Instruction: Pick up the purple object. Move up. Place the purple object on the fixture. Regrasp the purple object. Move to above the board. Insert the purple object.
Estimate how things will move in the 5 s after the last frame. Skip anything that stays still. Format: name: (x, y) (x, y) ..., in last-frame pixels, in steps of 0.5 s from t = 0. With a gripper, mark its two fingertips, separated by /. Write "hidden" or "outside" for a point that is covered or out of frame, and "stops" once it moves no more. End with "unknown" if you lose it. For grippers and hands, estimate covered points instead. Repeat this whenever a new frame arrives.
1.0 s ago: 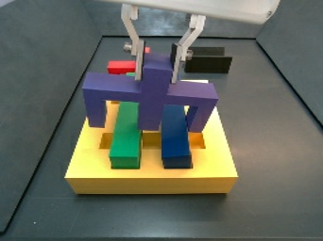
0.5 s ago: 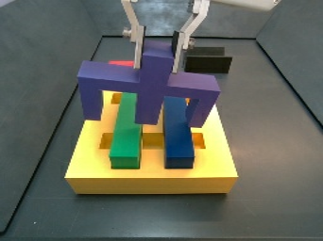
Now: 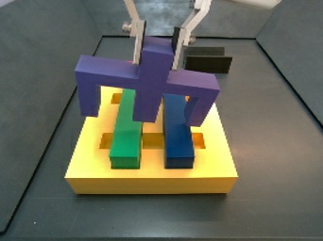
purple three-legged block: (149, 83) (148, 87) (146, 90) (152, 90) (163, 78) (171, 65) (153, 78) (152, 94) (152, 103) (151, 110) (150, 116)
robot gripper: (137, 64)/(173, 69) (136, 69)/(172, 75) (135, 72)/(171, 78) (139, 71)/(175, 76) (148, 59)/(184, 62) (158, 45)/(193, 47) (137, 62)/(172, 63) (137, 80)/(170, 81) (136, 92)/(168, 92) (135, 98)/(167, 99) (134, 105)/(165, 105)

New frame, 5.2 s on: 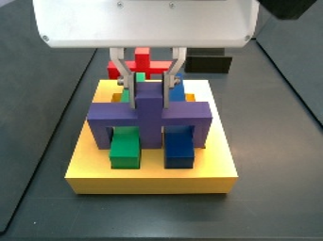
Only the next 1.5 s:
purple three-legged block: (150, 118) (151, 122) (153, 126) (154, 128)
robot gripper: (134, 108)/(165, 108) (137, 111)/(167, 111) (140, 115)/(169, 115) (142, 117)/(171, 117)

